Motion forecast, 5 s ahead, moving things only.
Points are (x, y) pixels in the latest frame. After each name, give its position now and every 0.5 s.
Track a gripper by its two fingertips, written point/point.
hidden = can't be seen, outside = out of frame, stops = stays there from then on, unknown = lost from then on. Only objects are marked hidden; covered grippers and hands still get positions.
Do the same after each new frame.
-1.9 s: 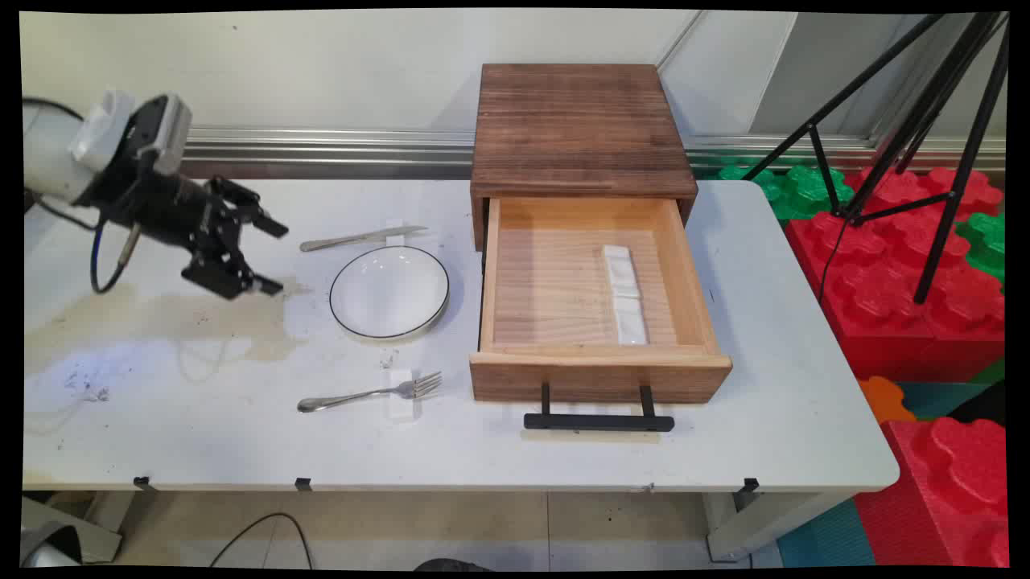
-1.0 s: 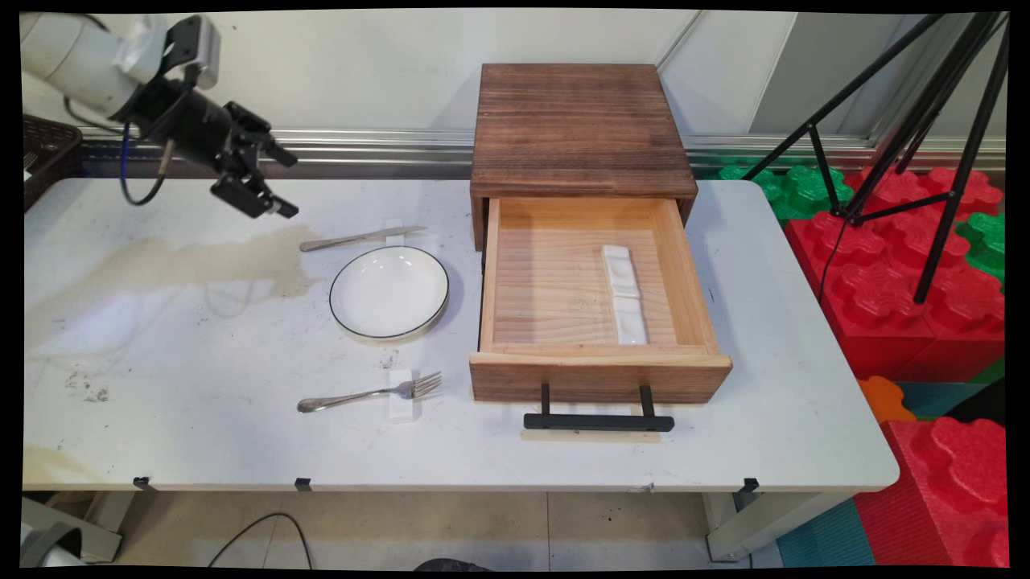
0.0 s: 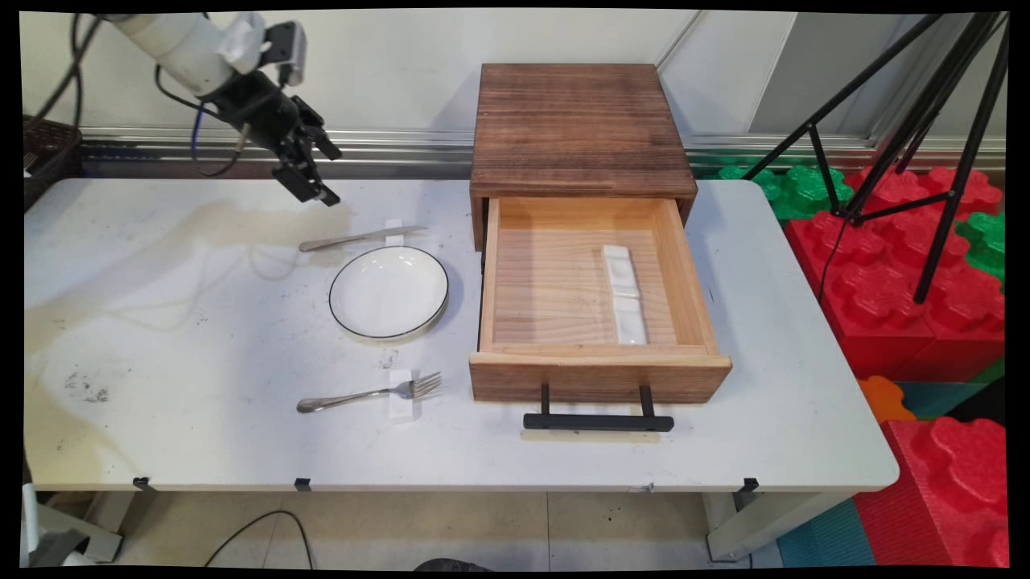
silver table knife: (364, 236) (364, 236) (364, 236) (364, 236) (364, 236) (364, 236) (356, 231) (343, 217) (333, 185) (345, 157) (389, 136)
black robot gripper: (336, 201)/(338, 154) (359, 213)/(358, 171) (365, 227)/(363, 186) (369, 240)/(368, 201) (373, 248)/(372, 215) (373, 245)/(372, 230) (365, 237)/(364, 229) (353, 224)/(353, 215) (345, 193)/(345, 183) (358, 164)/(358, 154) (400, 144)/(401, 133)

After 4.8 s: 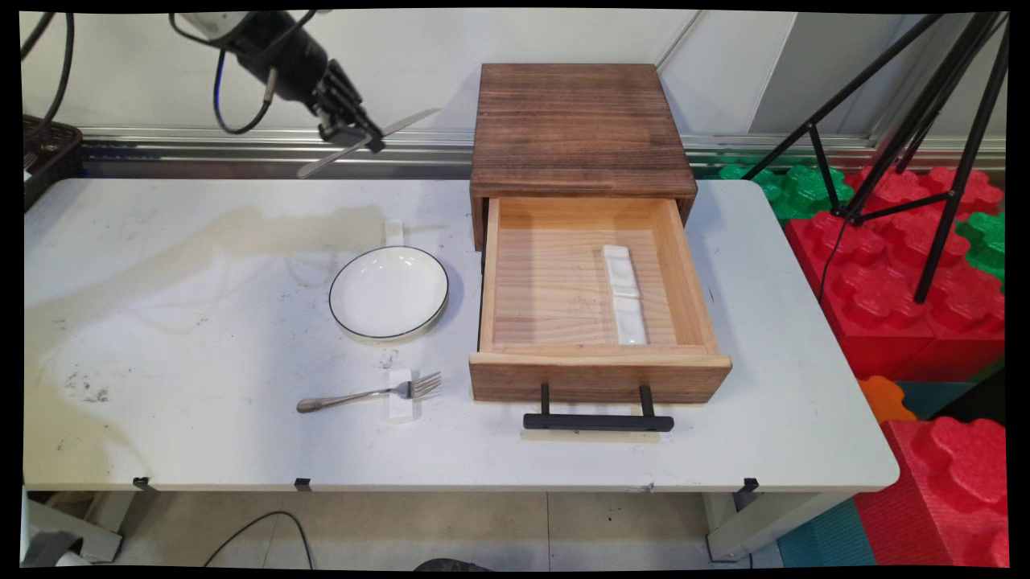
silver table knife: (367, 142) (423, 126) (479, 134) (536, 143) (592, 153) (596, 177) (590, 201) (585, 220) (579, 235) (578, 247) (580, 257)
black robot gripper: (378, 150)/(378, 138) (432, 136)/(434, 125) (489, 144)/(490, 133) (546, 153)/(546, 143) (603, 162)/(602, 153) (604, 187)/(604, 177) (598, 211)/(598, 201) (592, 230)/(592, 220) (587, 244)/(587, 235) (586, 256)/(584, 247) (587, 266)/(586, 257)

